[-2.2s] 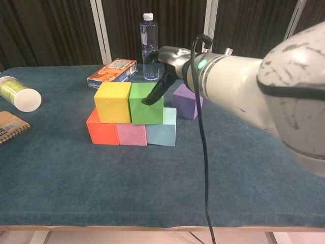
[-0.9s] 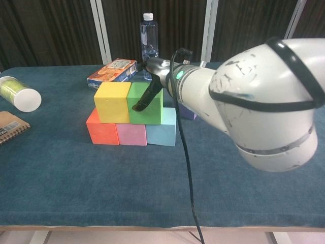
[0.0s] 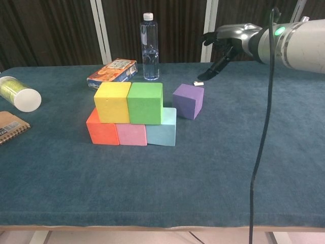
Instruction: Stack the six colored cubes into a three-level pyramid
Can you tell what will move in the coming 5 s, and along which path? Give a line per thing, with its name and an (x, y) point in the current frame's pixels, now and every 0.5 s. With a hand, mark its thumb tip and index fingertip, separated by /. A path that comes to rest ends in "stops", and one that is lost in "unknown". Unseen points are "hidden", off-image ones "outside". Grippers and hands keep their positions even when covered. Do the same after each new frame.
purple cube: (188, 101) (188, 101) (188, 101) (189, 101) (196, 95) (248, 103) (249, 111) (247, 118) (246, 120) stops
five-fingered robot hand: (200, 78)/(200, 41) (215, 90)/(200, 54) (204, 104)/(182, 74) (198, 109)/(181, 83) (203, 105)/(192, 78) (252, 112)/(239, 84) (253, 121)/(240, 93) (255, 123)/(238, 93) (258, 115)/(234, 84) (274, 118)/(245, 88) (263, 126)/(234, 100)

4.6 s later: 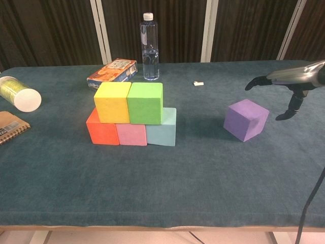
purple cube: (246, 120) (246, 120) (245, 118) (238, 79) (205, 49) (172, 48) (160, 56) (150, 63) (136, 67) (132, 71) (126, 74)
five-fingered robot hand: (277, 118)/(247, 89) (259, 128)/(231, 102) (255, 126)/(234, 94) (244, 89)/(232, 53) (207, 60)/(206, 24) (173, 58)/(176, 24) (159, 66)/(167, 32) (149, 73)/(159, 39) (134, 77)/(145, 43) (131, 81)/(142, 46) (128, 82)/(140, 48)

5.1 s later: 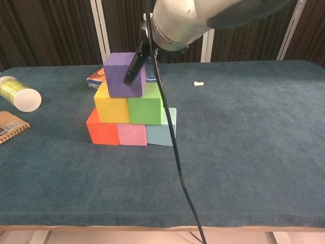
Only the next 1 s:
five-fingered robot hand: (127, 82)/(140, 48) (170, 51)/(171, 9) outside

